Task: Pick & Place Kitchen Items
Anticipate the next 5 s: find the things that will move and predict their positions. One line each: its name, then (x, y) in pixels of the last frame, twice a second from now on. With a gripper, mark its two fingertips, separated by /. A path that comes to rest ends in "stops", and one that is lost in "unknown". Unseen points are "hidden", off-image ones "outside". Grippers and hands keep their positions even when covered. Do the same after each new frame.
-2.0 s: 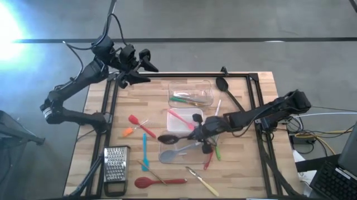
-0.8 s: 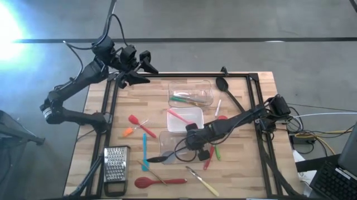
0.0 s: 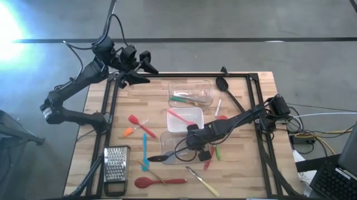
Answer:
robot's left gripper: (158, 72)/(150, 81) (158, 72)/(150, 81) (158, 79)/(150, 86) (144, 99)/(145, 108) (131, 114)/(136, 122) (130, 118)/(135, 126) (132, 121)/(136, 128) (133, 123)/(137, 131) (133, 125)/(136, 132) (135, 128)/(136, 128) (136, 128)/(137, 129)
robot's right gripper: (191, 148)/(190, 147) (191, 149)/(190, 146) (190, 146)/(188, 143) (202, 140)/(202, 137) (205, 131)/(205, 129) stops

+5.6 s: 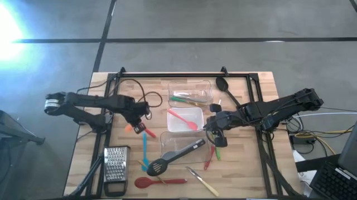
orange basting brush: (137, 122) (158, 111) (180, 101) (185, 102) (187, 103) (187, 106) stops
robot's left gripper: (137, 121)/(138, 122) (161, 98)/(162, 99) (183, 102)/(183, 103) (186, 103)/(186, 104) (188, 101)/(188, 102) (189, 107)/(189, 108) stops
robot's right gripper: (204, 130)/(204, 128) (200, 122)/(200, 120) (195, 117)/(195, 116) (194, 105)/(195, 104) (191, 104)/(193, 99) (189, 114)/(190, 109) (189, 112)/(189, 107) (185, 112)/(186, 107) (186, 108)/(186, 108) stops

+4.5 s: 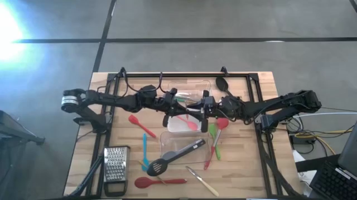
orange basting brush: (186, 110) (187, 108) (187, 108) (186, 110) (184, 113) (184, 118) stops
robot's left gripper: (188, 110)/(188, 111) (189, 109)/(189, 110) (189, 109)/(188, 111) (184, 107)/(184, 111) (169, 94)/(170, 102) (161, 89)/(161, 98) stops
robot's right gripper: (185, 111)/(186, 107) (186, 108)/(186, 107) (186, 108)/(186, 107) (186, 108)/(186, 108) (182, 113)/(182, 112) (180, 118)/(180, 117) (183, 116)/(183, 116) (183, 119)/(183, 118) (179, 119)/(181, 116) (179, 116)/(181, 112) (195, 107)/(196, 103)

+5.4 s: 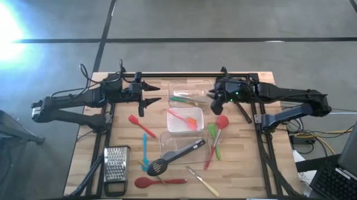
robot's right gripper: (207, 95)/(208, 92) (216, 95)/(218, 94) (218, 95)/(221, 95) (220, 95)/(224, 95) (217, 93)/(222, 94) (220, 91)/(224, 92) (222, 90)/(227, 90) (220, 97)/(224, 96) (217, 106)/(220, 105) (215, 111)/(219, 109) (215, 115)/(220, 114)

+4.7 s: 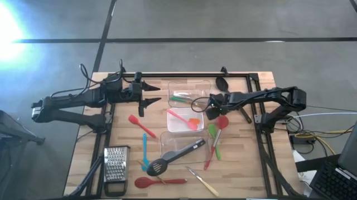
silver metal spoon: hidden hidden hidden (216, 84) (214, 75) (208, 84) (201, 91) (198, 92) (196, 92) (194, 91) (191, 88)
black solid serving spoon: (233, 99) (233, 99) (215, 88) stops
robot's left gripper: (160, 88)/(161, 97) (160, 88)/(161, 97) (160, 88)/(161, 97) (160, 88)/(161, 97) (160, 88)/(161, 97) (163, 86)/(164, 94) (191, 90)/(191, 98) (203, 94)/(201, 103) (202, 99)/(201, 100) (193, 95)/(193, 96) (183, 82)/(183, 83)
robot's right gripper: (215, 113)/(220, 111) (217, 114)/(219, 113) (217, 112)/(218, 112) (219, 101)/(219, 101) (218, 91)/(219, 91) (210, 101)/(210, 101) (201, 104)/(201, 103) (198, 104)/(198, 103) (198, 104)/(198, 104) (201, 107)/(202, 102) (211, 111)/(213, 105)

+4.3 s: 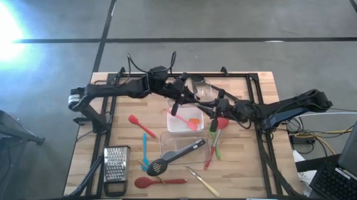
silver metal spoon: (196, 92) (192, 89) (189, 86) (187, 89) (186, 95) (187, 99) (184, 98) stops
robot's left gripper: (199, 99)/(198, 100) (185, 85)/(185, 86) (182, 85)/(182, 86) (184, 90)/(184, 91) (181, 94)/(181, 95) (183, 96)/(183, 97) (176, 96)/(176, 97) (176, 96)/(176, 97) (177, 94)/(176, 97) (179, 86)/(178, 90) (175, 79)/(175, 84)
robot's right gripper: (198, 106)/(199, 104) (208, 109)/(210, 103) (213, 108)/(216, 104) (222, 99)/(225, 96) (226, 97)/(229, 94) stops

